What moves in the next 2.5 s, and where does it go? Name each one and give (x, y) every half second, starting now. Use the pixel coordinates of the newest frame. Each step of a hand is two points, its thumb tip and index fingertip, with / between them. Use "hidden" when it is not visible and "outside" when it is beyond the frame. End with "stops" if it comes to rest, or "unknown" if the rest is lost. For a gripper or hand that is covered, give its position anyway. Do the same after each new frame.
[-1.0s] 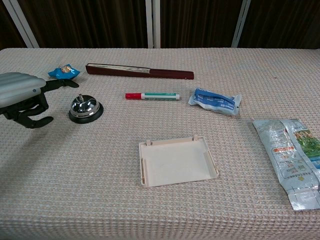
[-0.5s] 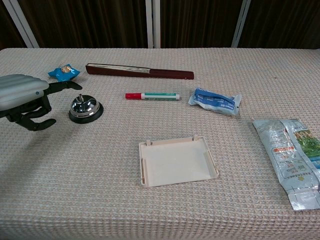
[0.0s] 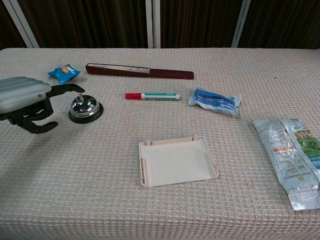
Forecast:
robot hand: (57, 124)/(83, 91) (56, 122)/(82, 91) (55, 127)/(82, 96) (54, 130)/(81, 100) (54, 124)/(80, 94) (55, 119)/(81, 89)

